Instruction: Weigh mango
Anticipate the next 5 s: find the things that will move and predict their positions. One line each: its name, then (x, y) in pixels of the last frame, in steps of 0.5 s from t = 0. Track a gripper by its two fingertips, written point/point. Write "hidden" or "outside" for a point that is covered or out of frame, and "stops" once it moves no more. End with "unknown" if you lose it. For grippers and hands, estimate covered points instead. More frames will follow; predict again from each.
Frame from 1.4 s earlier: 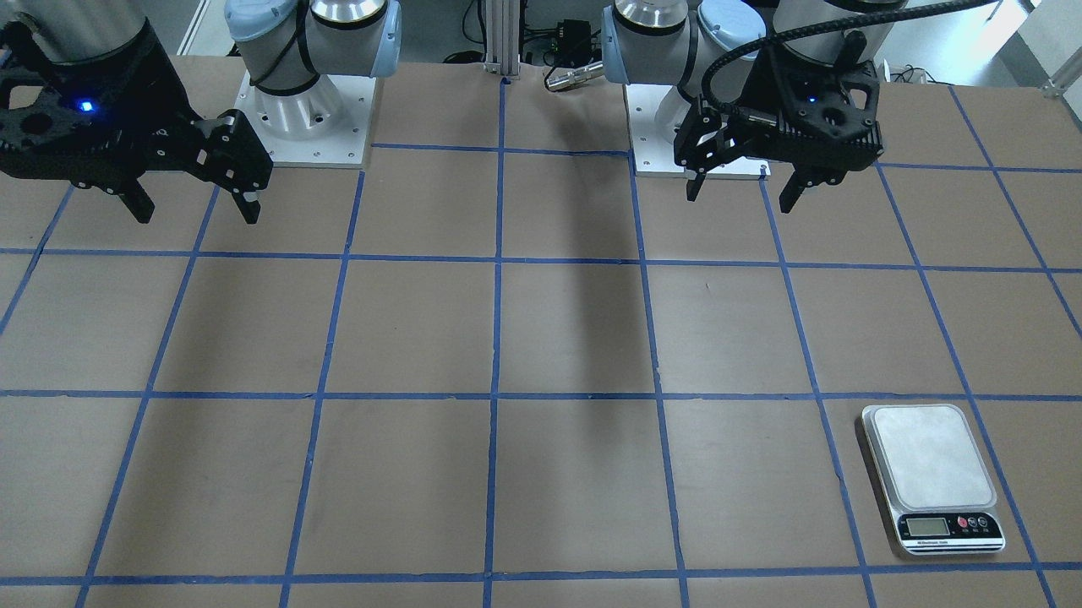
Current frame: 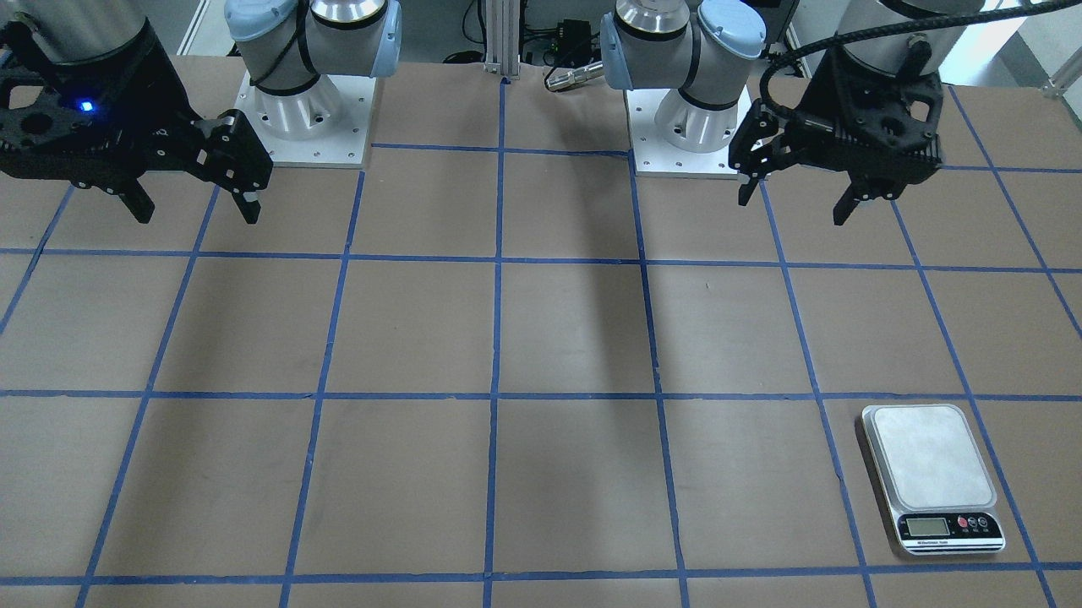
robot's left gripper: (826, 217)/(740, 199) (915, 258)/(833, 226) (991, 351)/(914, 304) (1076, 432)/(1007, 370) outside outside outside outside outside outside outside

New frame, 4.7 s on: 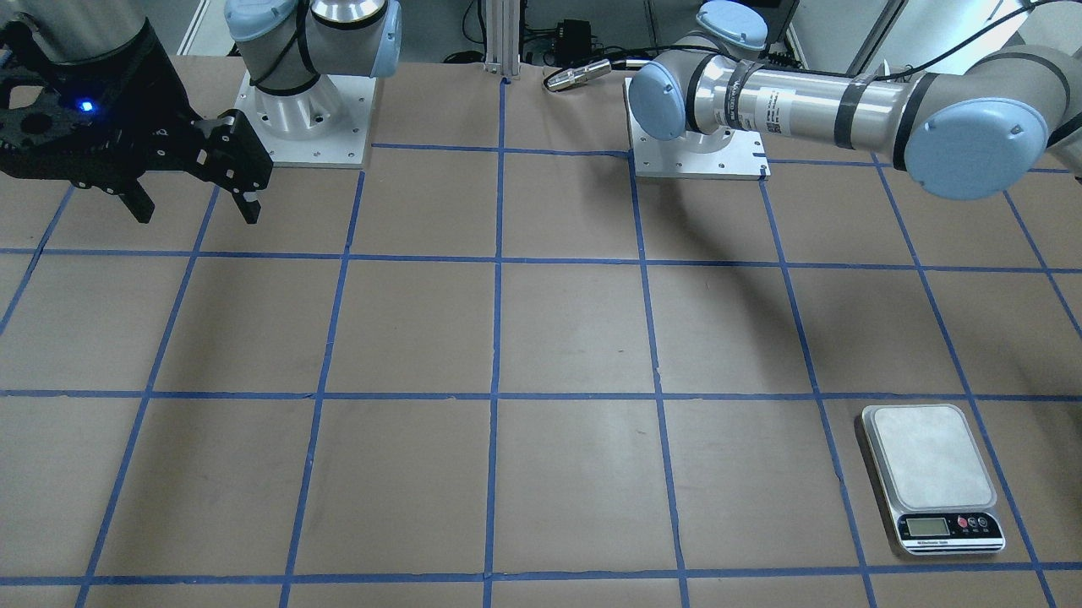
red-yellow mango: hidden hidden hidden (1065, 445) (992, 453) (970, 456) (957, 457) stops
robot's left gripper: outside outside outside (1080, 476)/(1059, 433) (995, 486)/(973, 443) (955, 487)/(935, 445) (951, 490)/(927, 439) (971, 489)/(939, 427) (1019, 437)/(972, 373) (1027, 316)/(968, 256) (1000, 232)/(931, 180)

